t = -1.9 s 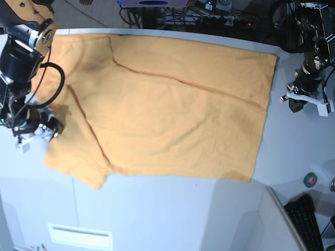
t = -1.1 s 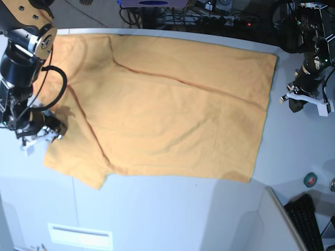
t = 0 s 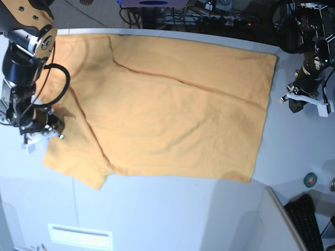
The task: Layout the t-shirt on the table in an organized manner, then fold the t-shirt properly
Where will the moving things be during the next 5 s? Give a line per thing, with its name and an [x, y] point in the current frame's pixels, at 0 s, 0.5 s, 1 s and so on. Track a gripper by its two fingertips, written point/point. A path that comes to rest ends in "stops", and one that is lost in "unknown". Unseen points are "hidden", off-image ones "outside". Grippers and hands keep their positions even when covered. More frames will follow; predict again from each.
orange t-shirt: [152, 108] [152, 108] [152, 108] [152, 108] [152, 108] [150, 104] [149, 100] stops
robot's left gripper: [293, 111]/[293, 111] [297, 130]/[289, 138] [276, 141]/[259, 153] [262, 144]/[255, 148] [256, 141]/[256, 142] [268, 129]/[267, 130] [269, 114]/[269, 114] [292, 120]/[277, 131] [278, 143]/[261, 151] [277, 137]/[260, 145] [273, 138]/[257, 146]

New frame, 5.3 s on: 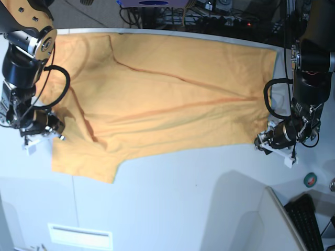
orange t-shirt: [149, 99] [149, 99] [150, 100] [150, 101] [150, 103] [150, 108] [148, 110] [146, 106] [144, 100] [142, 93] [142, 89]
robot's left gripper: [267, 140]/[256, 145] [263, 140]/[263, 140] [260, 157]/[260, 158] [259, 155]/[259, 155] [259, 168]/[258, 168] [260, 181]/[259, 181] [259, 183]/[259, 183] [256, 161]/[255, 161] [265, 155]/[265, 155] [262, 137]/[261, 137] [270, 137]/[269, 137]
robot's right gripper: [59, 134]/[59, 134] [59, 134]/[59, 133] [58, 143]/[58, 143] [58, 141]/[58, 141] [51, 158]/[51, 157] [49, 181]/[48, 180] [42, 182]/[42, 182] [38, 160]/[38, 160] [34, 155]/[33, 154] [31, 140]/[31, 140] [22, 136]/[22, 136]

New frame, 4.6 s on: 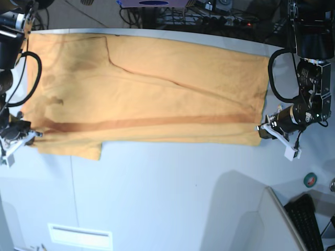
orange t-shirt: [142, 92] [142, 89] [142, 86] stops
robot's left gripper: [261, 135]/[261, 135] [271, 134]/[270, 134] [270, 122]/[269, 123] [268, 116]/[267, 116] [267, 115]/[267, 115] [268, 115]/[267, 115] [268, 115]/[267, 115] [268, 115]/[267, 115] [268, 115]/[267, 115] [272, 114]/[266, 115] [282, 117]/[269, 120]
robot's right gripper: [30, 144]/[30, 144] [21, 133]/[21, 133] [24, 121]/[24, 120] [26, 109]/[25, 108] [25, 111]/[25, 111] [24, 106]/[23, 106] [24, 102]/[24, 102] [24, 102]/[24, 102] [24, 102]/[24, 102] [30, 101]/[19, 97] [29, 100]/[17, 96]

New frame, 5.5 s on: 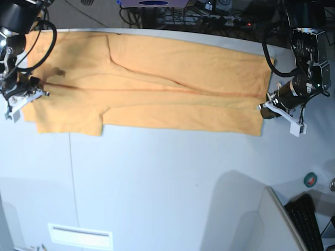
robot's left gripper: [263, 115]/[263, 115] [290, 110]/[290, 110] [303, 79]/[303, 79] [303, 79]/[303, 79] [303, 79]/[302, 79] [302, 79]/[302, 79] [302, 79]/[302, 79] [302, 80]/[302, 80] [293, 79]/[293, 79] [282, 86]/[282, 86] [285, 86]/[285, 86]
robot's right gripper: [38, 99]/[38, 99] [25, 136]/[25, 136] [47, 151]/[29, 139] [54, 144]/[39, 136] [51, 140]/[40, 135] [46, 138]/[45, 137] [48, 127]/[48, 127] [55, 94]/[55, 94] [60, 65]/[60, 65] [72, 61]/[69, 61] [43, 105]/[43, 104]

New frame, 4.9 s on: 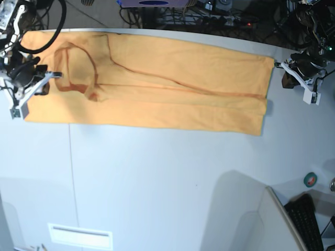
robot's left gripper: [284, 86]/[284, 86] [285, 86]/[285, 86] [291, 87]/[291, 87] [291, 86]/[291, 86] [292, 86]/[292, 86] [292, 86]/[292, 86] [292, 86]/[292, 86] [291, 86]/[291, 86] [291, 86]/[291, 86] [299, 93]/[286, 92] [284, 104]/[264, 106]
robot's right gripper: [48, 95]/[43, 95] [61, 109]/[61, 109] [80, 85]/[80, 85] [90, 92]/[90, 92] [77, 102]/[77, 102] [99, 93]/[99, 93] [88, 97]/[88, 97] [48, 71]/[48, 71] [56, 63]/[55, 63] [67, 68]/[67, 68] [67, 69]/[66, 69]

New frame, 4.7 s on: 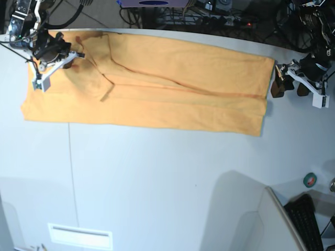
orange t-shirt: [144, 83] [144, 83] [144, 83] [151, 84] [162, 85] [158, 86] [143, 84] [134, 84] [132, 83] stops
robot's left gripper: [297, 96]/[274, 96] [273, 107]/[253, 111] [264, 108]/[249, 110] [254, 105]/[253, 105] [279, 112]/[277, 111] [241, 97]/[239, 96] [189, 91]/[187, 89] [162, 94]/[160, 92] [154, 95]/[152, 94] [146, 96]/[144, 95] [148, 93]/[146, 91]
robot's right gripper: [67, 69]/[67, 69] [67, 69]/[66, 69] [66, 73]/[66, 72] [65, 73]/[65, 73] [65, 73]/[65, 73] [62, 87]/[62, 87] stops

